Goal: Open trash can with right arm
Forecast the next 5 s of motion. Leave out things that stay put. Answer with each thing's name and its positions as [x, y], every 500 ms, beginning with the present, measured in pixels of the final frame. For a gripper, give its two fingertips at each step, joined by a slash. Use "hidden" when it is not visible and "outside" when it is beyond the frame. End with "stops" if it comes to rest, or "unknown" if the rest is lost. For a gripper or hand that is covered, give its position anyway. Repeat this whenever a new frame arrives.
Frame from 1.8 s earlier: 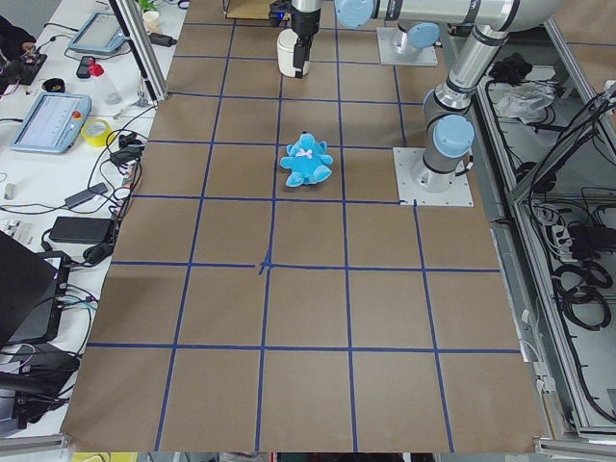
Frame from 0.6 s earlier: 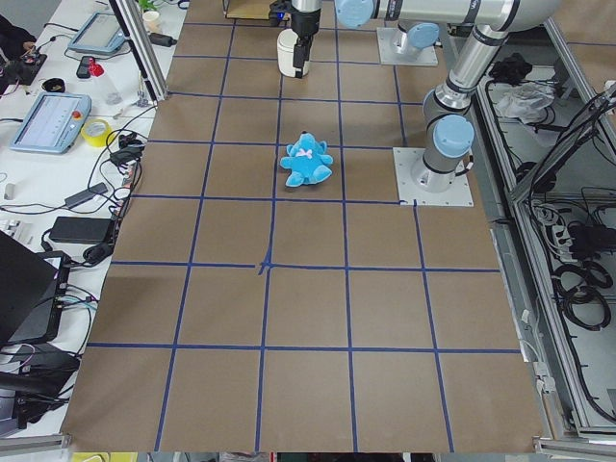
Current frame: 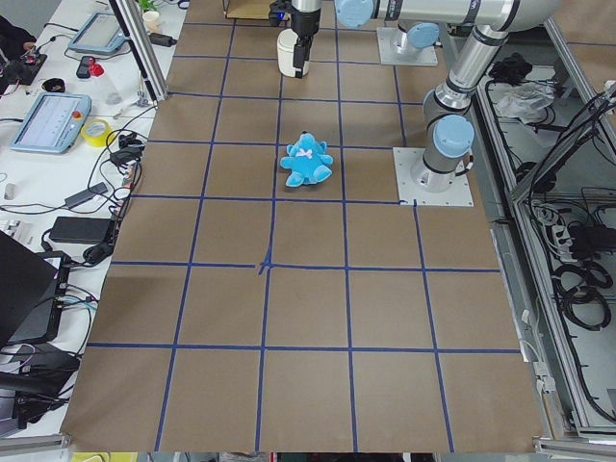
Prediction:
robot's right gripper: outside outside outside outside outside outside outside outside [296, 1]/[296, 1] [294, 17]/[294, 17] [296, 25]/[296, 25]

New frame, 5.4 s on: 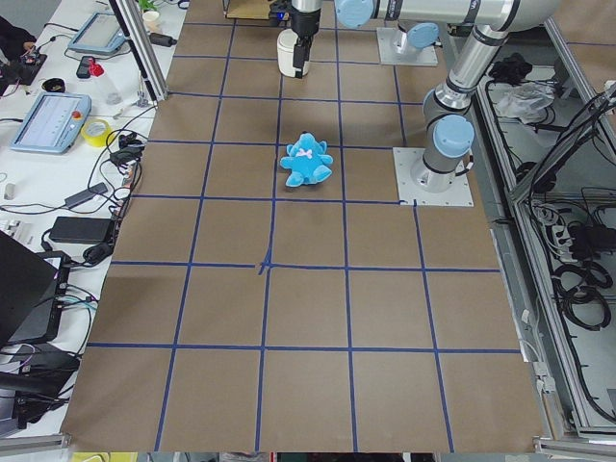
robot's right gripper: [298, 28]/[298, 28] [298, 30]/[298, 30] [298, 30]/[298, 30] [296, 28]/[296, 28] [289, 15]/[289, 14] [288, 1]/outside outside stops

